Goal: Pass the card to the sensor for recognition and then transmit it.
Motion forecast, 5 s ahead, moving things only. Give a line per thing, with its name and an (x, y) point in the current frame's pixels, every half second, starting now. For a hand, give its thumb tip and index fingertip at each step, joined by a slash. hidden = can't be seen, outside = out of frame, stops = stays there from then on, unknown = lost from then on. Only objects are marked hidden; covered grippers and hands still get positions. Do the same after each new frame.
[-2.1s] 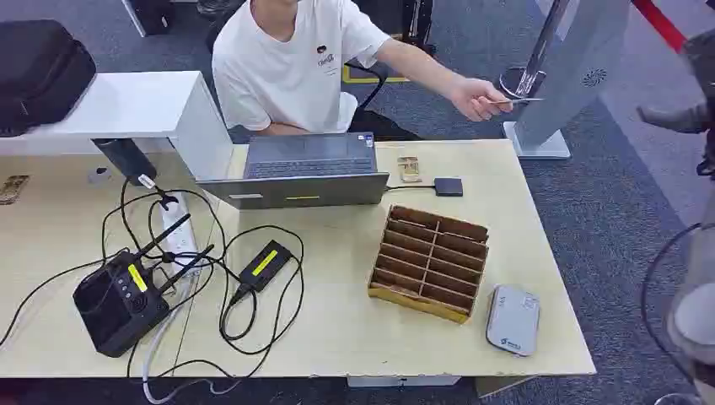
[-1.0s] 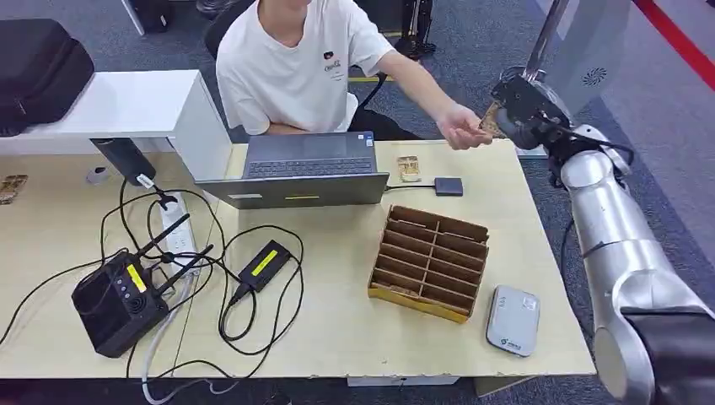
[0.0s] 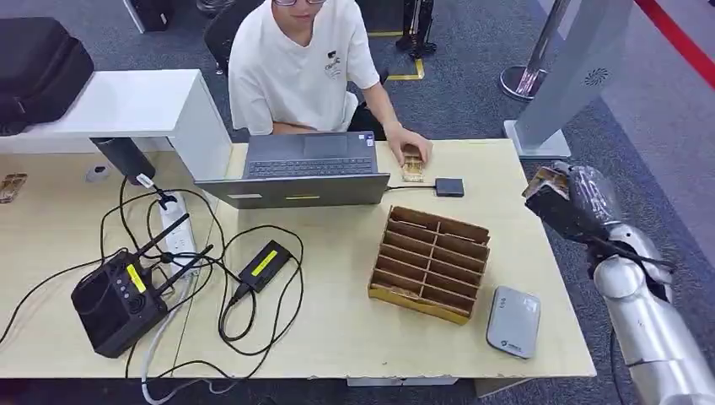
gold printed card: (544, 186) (545, 243) (535, 276) (527, 294) (518, 291) (523, 171) hidden hidden (411, 168) stops
right robot hand: (544, 190)/(551, 170) (545, 248)/(551, 226) (535, 281)/(536, 258) (527, 299)/(527, 277) (519, 296)/(519, 274) (524, 177)/(528, 150) (501, 80)/(505, 33) (469, 76)/(466, 2) (458, 103)/(456, 22) (464, 143)/(476, 62) (476, 204)/(494, 130)
human hand on the left: (401, 163)/(423, 162) (402, 159)/(422, 157) (403, 159)/(422, 156) (403, 159)/(422, 156) (401, 159)/(422, 157) (400, 157)/(422, 155) (444, 102)/(461, 112) (448, 83)/(458, 95) (414, 140)/(429, 147) (402, 173)/(420, 178) (397, 177)/(415, 180)

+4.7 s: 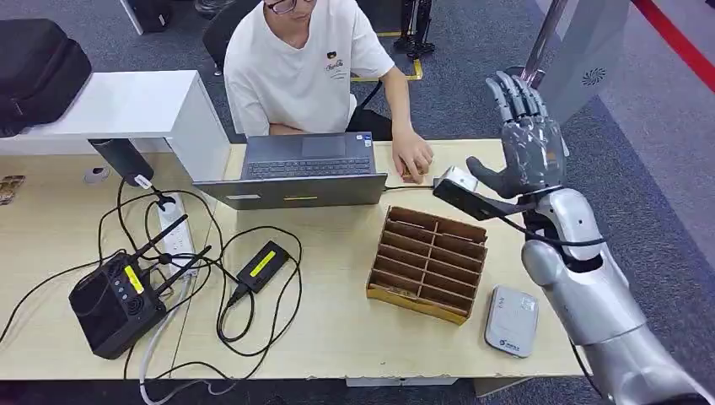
right robot hand: (469, 161)/(488, 79) (480, 233)/(497, 163) (473, 245)/(475, 173) (460, 242)/(454, 171) (458, 233)/(450, 163) (444, 283)/(432, 214) (440, 272)/(439, 204) (438, 264)/(446, 198) (439, 263)/(448, 198) (438, 256)/(448, 191) (444, 248)/(456, 185)

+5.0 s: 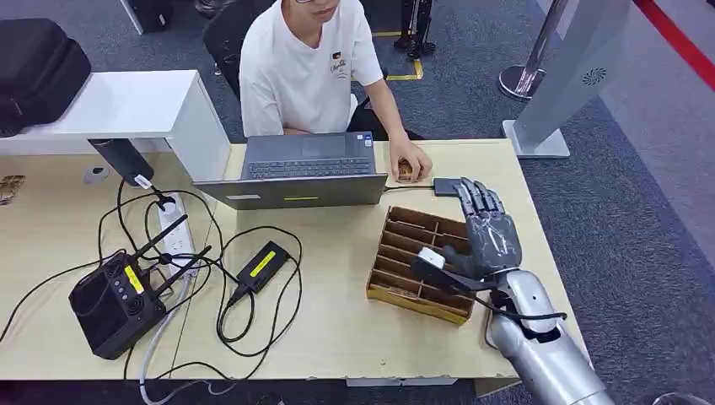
gold printed card: hidden (461, 234) (463, 226) (464, 220) (464, 220) (464, 220) (461, 221) (460, 219) (462, 215) (463, 210) (465, 176)
brown divided organizer box: (428, 264) (429, 262) (423, 254) (419, 248) (419, 248) (419, 248) (417, 251) (416, 254) (418, 255) (419, 256) (417, 261)
right robot hand: (444, 248)/(456, 185) (459, 239)/(465, 192) (465, 233)/(467, 204) (469, 228)/(469, 214) (469, 228)/(469, 214) (469, 228)/(469, 213) (467, 228)/(467, 214) (467, 225)/(465, 211) (470, 218)/(467, 205) (472, 211)/(468, 199) (474, 176)/(472, 165)
human hand on the left: (395, 178)/(414, 179) (395, 178)/(414, 179) (395, 178)/(414, 180) (395, 178)/(413, 180) (395, 178)/(413, 180) (395, 178)/(413, 180) (388, 177)/(406, 181) (383, 177)/(402, 185) (384, 179)/(401, 191) (384, 181)/(400, 196) (414, 166)/(429, 176)

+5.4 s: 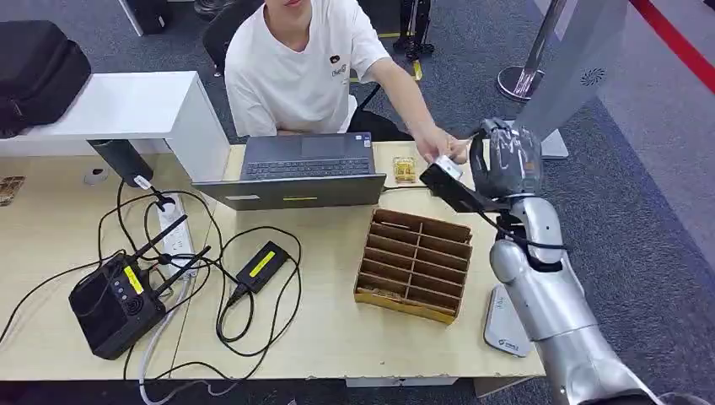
gold printed card: (466, 142) (438, 112) (406, 166) (406, 167) (407, 169) (407, 169) (407, 169) (407, 169) (407, 169) (407, 169) (421, 181)
right robot hand: (476, 142)/(476, 132) (462, 95)/(467, 63) (456, 114)/(474, 34) outside outside outside outside outside outside outside outside
human hand on the left: (445, 150)/(458, 156) (431, 114)/(441, 127) (395, 153)/(406, 158) (396, 164)/(410, 166) (397, 175)/(415, 175) (396, 176)/(414, 178) (395, 176)/(414, 178) (376, 158)/(392, 164) (352, 136)/(364, 146) (342, 130)/(360, 139) (372, 149)/(393, 162)

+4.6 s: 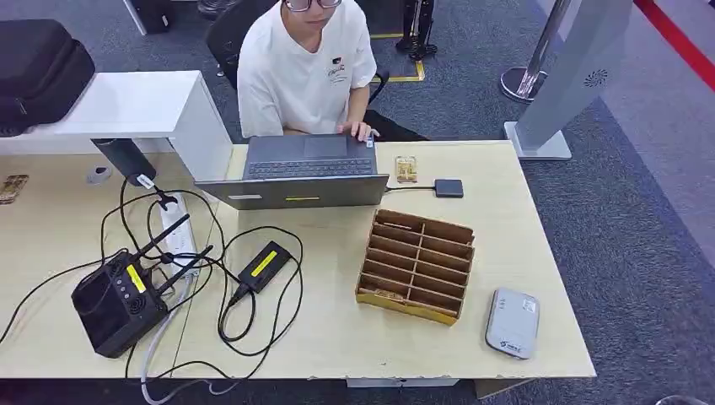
gold printed card: hidden hidden hidden (451, 229) (443, 267) (435, 290) (428, 293) (427, 294) (427, 296) stops
gold printed card: (407, 169) (425, 184) (443, 199) (455, 220) (447, 260) (438, 283) (449, 229) hidden hidden hidden hidden
human hand on the left: (341, 130)/(361, 139) (380, 153)/(401, 167) (419, 177)/(441, 196) (448, 205)/(471, 228) (437, 249)/(464, 272) (428, 273)/(456, 297) (439, 217)/(465, 240) (431, 232)/(454, 257) (424, 278)/(440, 294) (433, 299)/(445, 306) (430, 293)/(441, 300)

